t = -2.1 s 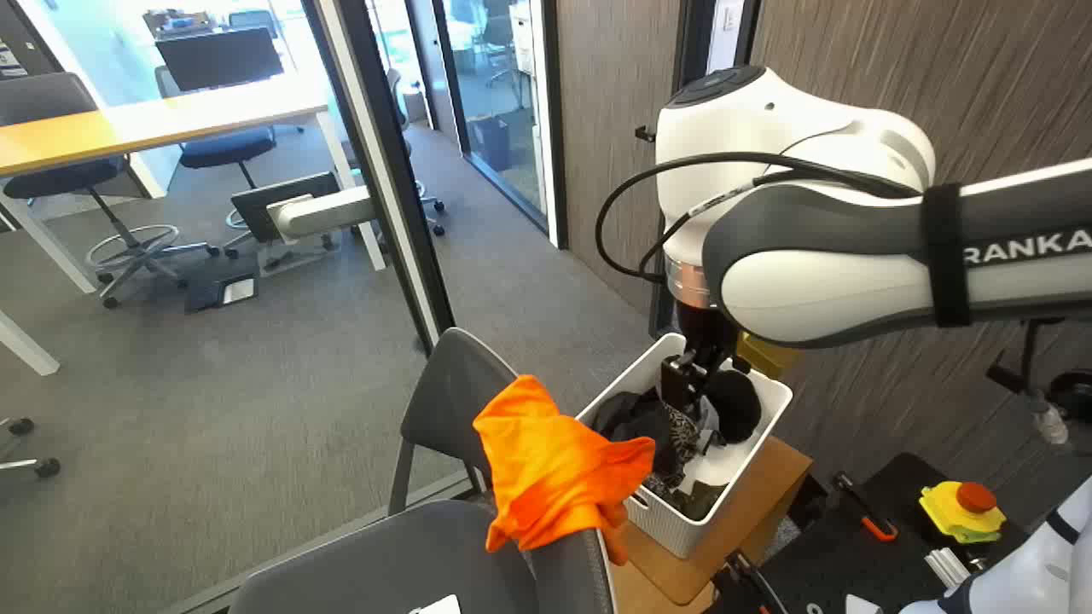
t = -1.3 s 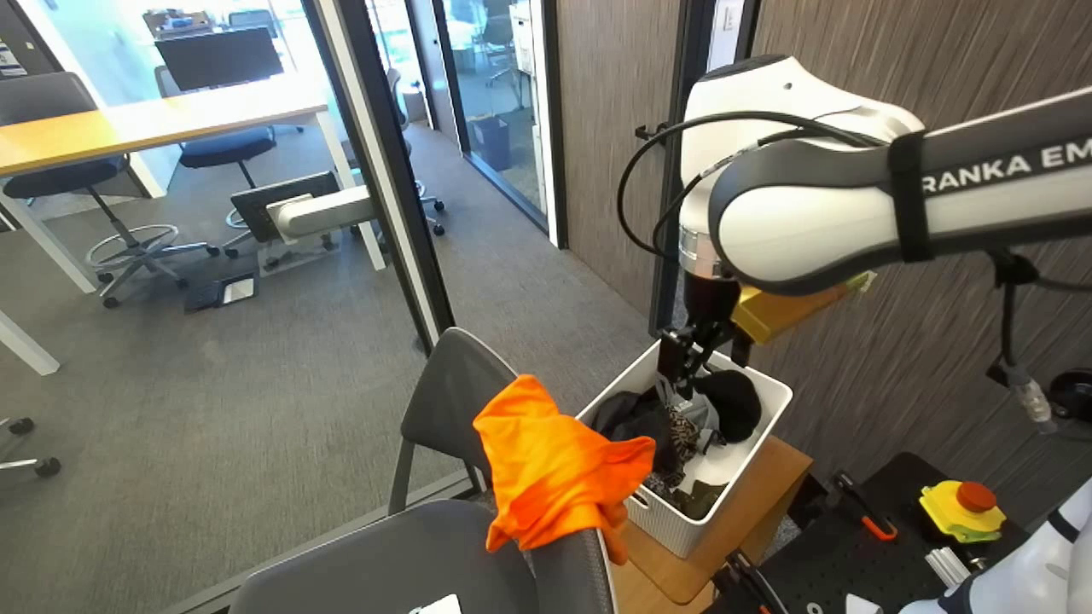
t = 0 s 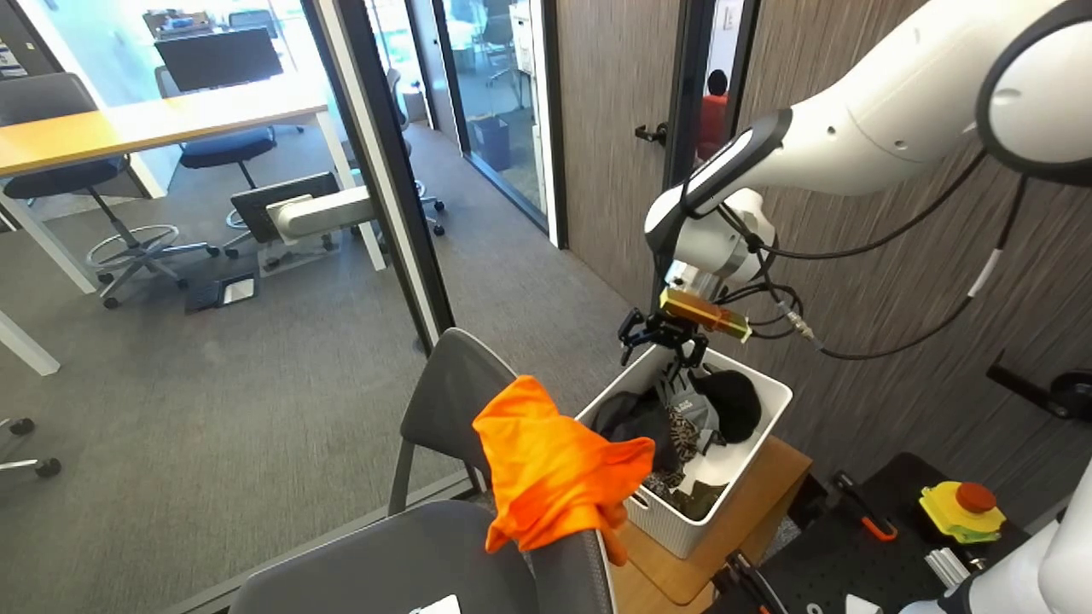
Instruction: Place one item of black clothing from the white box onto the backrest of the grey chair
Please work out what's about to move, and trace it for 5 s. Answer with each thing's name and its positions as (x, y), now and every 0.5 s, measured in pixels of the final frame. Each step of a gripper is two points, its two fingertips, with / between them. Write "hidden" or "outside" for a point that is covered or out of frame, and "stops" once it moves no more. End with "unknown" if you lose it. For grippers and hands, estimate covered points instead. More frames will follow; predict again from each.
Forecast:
black garment: (633, 426) (633, 426) (633, 426) (633, 426) (633, 428) (634, 430) (635, 432) (625, 417) (608, 369) (579, 316) (526, 305)
gripper: (668, 382)/(624, 366) (645, 397)/(608, 380) (645, 400)/(613, 384) (642, 409)/(613, 396) (630, 416)/(602, 403) (619, 421)/(604, 414) (612, 419)/(609, 418) (613, 393)/(610, 391) (601, 332)/(598, 331) (572, 276)/(568, 276) (507, 264)/(502, 266)

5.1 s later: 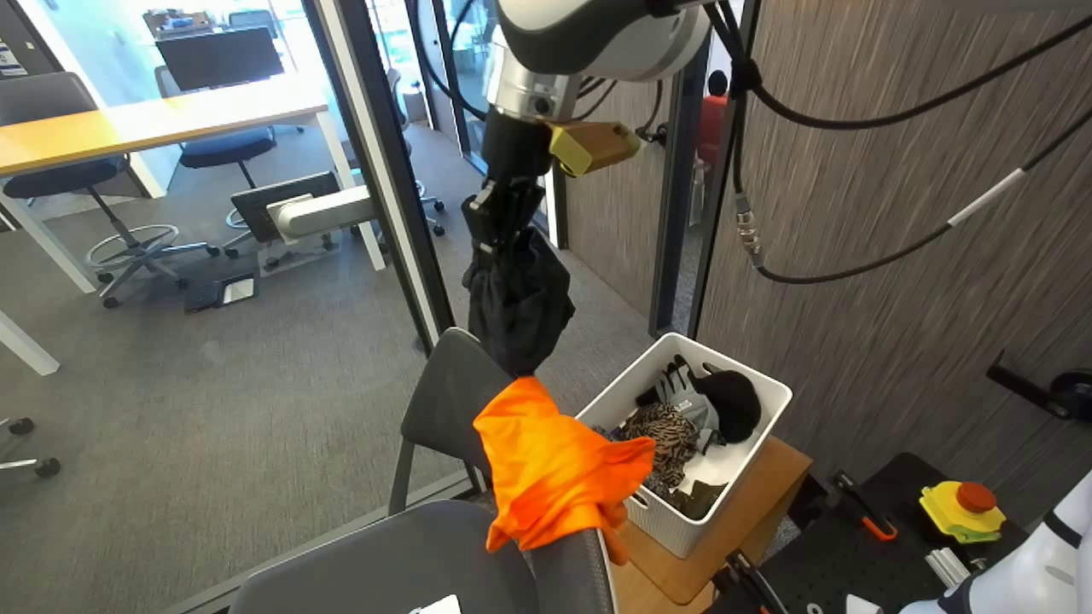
black garment: (519, 304) (497, 322) (476, 340) (459, 360) (458, 392) (462, 414) stops
gripper: (494, 267)/(489, 269) (430, 327)/(425, 332) (425, 336)/(421, 340) (425, 321)/(412, 330) (435, 297)/(399, 322) (444, 273)/(401, 298) (516, 167)/(469, 182) (649, 154)/(608, 169) (762, 213)/(731, 231) (885, 265)/(867, 284) (972, 295)/(970, 334)

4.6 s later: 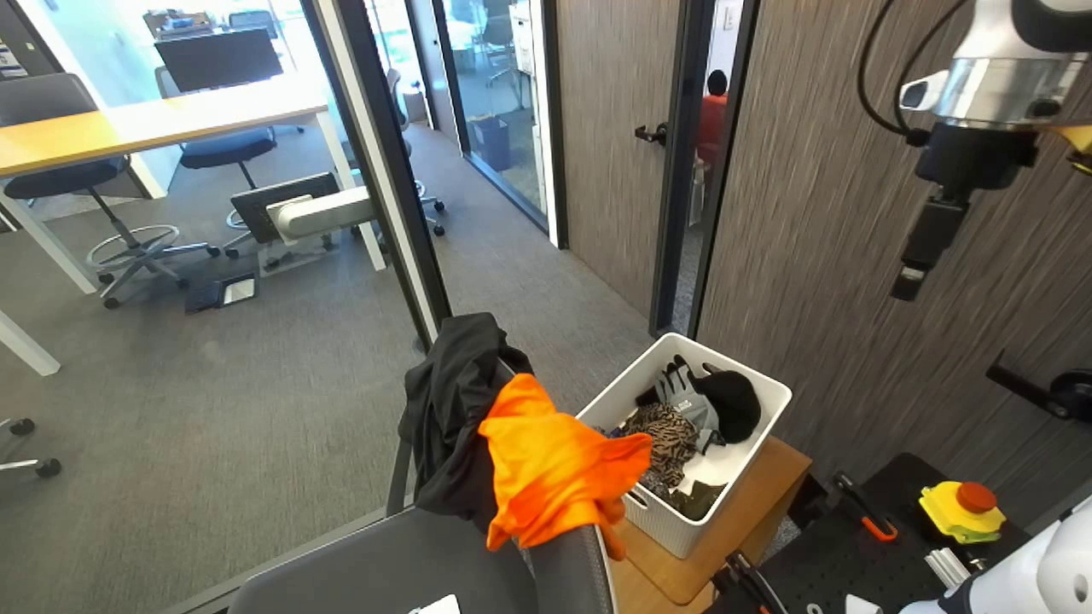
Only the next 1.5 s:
gripper: (912, 275)/(898, 297) (973, 298)/(972, 339) (965, 303)/(966, 349) (965, 304)/(966, 349)

